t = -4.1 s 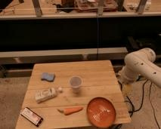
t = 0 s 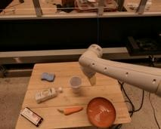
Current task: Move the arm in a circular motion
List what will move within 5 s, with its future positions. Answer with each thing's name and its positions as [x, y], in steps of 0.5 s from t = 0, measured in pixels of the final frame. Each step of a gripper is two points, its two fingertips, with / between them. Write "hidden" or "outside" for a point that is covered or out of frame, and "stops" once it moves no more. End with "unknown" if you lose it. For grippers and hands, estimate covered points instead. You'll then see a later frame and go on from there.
robot's right gripper: [92, 83]/[81, 69] [92, 74]/[82, 60] [104, 68]/[95, 55] [118, 76]/[110, 60] [123, 90]/[116, 71] [117, 99]/[110, 78] [96, 98]/[88, 78] [82, 89]/[73, 72] [87, 73]/[77, 59] [101, 68]/[92, 55] [119, 77]/[112, 62]

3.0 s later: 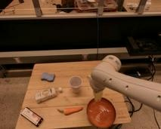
robot's right gripper: [96, 98]/[88, 78] [82, 89]/[73, 72] [87, 73]/[77, 59] [101, 68]/[92, 55] [119, 77]/[112, 62] [129, 95]/[122, 76] [117, 102]/[109, 82] [96, 100]/[87, 81] [79, 86]/[68, 71] [79, 75]/[68, 62] [93, 73]/[84, 60]

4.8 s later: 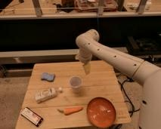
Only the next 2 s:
robot's right gripper: [86, 73]/[76, 60] [102, 74]/[95, 60] [120, 80]/[113, 64] [132, 93]/[124, 75] [121, 98]/[113, 79]

